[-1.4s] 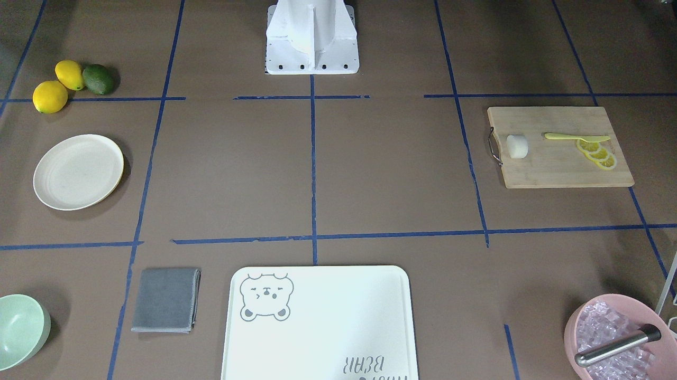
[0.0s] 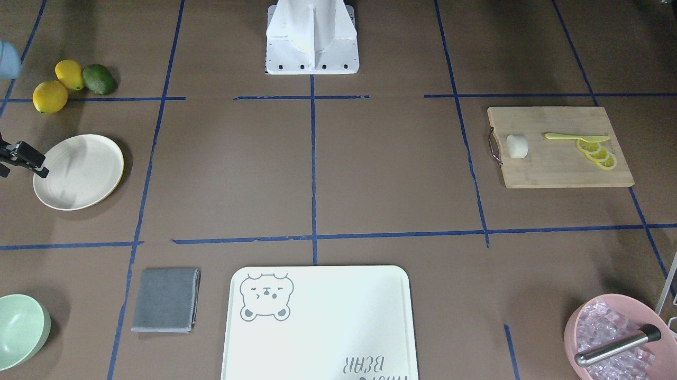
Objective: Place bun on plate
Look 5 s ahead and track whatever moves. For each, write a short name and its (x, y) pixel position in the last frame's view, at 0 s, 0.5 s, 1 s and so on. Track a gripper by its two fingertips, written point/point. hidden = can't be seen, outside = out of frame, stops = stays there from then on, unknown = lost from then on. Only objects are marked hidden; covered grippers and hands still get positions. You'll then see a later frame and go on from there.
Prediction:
round white plate: (78, 172) (78, 172) (78, 172) (82, 169) (89, 162) (96, 156) (131, 152) (207, 154) (263, 153) (293, 151) (309, 151)
robot's right gripper: (45, 175)/(9, 175) (47, 172)/(12, 171) (48, 168)/(16, 167) (49, 168)/(28, 167) (44, 168)/(42, 168) (51, 160)/(49, 160) (73, 153)/(71, 153) (157, 155)/(156, 155) (246, 143)/(244, 143) (274, 138)/(273, 138) (273, 142)/(272, 142)

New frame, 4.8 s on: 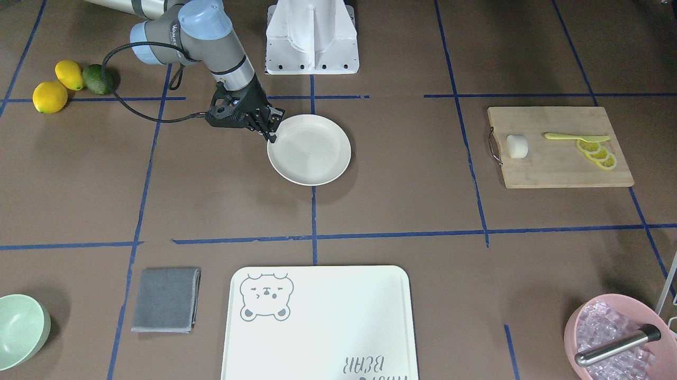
robot's left gripper: outside outside outside (670, 126)/(630, 126) (605, 131)/(567, 133) (552, 133)/(518, 138) (542, 139)/(510, 144) (540, 145)/(508, 149) (532, 143)/(501, 146) (526, 144)/(503, 146) (521, 145)/(507, 146)
robot's right gripper: (274, 140)/(272, 140) (274, 143)/(272, 142) (284, 142)/(259, 140) (264, 151)/(229, 149) (201, 167)/(158, 168) (113, 176)/(65, 181) (65, 177)/(14, 185) (50, 180)/outside stops

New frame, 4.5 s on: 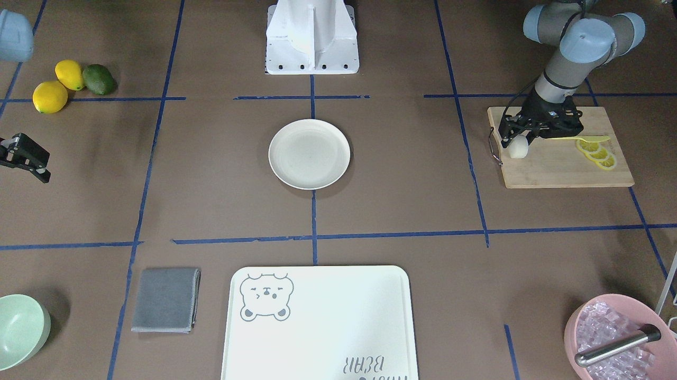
small white bun: (516, 146) (517, 146) (517, 145) (495, 141) (446, 139) (381, 139) (346, 144) (323, 150) (311, 153) stops
robot's left gripper: (527, 144)/(502, 146) (521, 145)/(507, 146) (519, 145)/(509, 145) (506, 136)/(496, 137) (441, 136)/(430, 137) (378, 138)/(368, 140) (337, 134)/(327, 135) (319, 145)/(309, 146) (316, 150)/(304, 151) (328, 145)/(296, 147) (382, 144)/(343, 144)
robot's right gripper: (47, 179)/outside (47, 179)/outside (46, 178)/outside (39, 175)/outside outside outside outside stops

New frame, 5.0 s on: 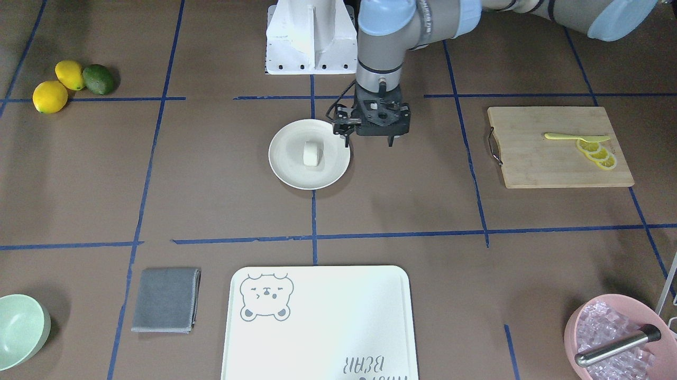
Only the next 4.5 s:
robot's left gripper: (389, 145)/(349, 145) (509, 163)/(465, 160) (654, 165)/(605, 159) outside outside stops

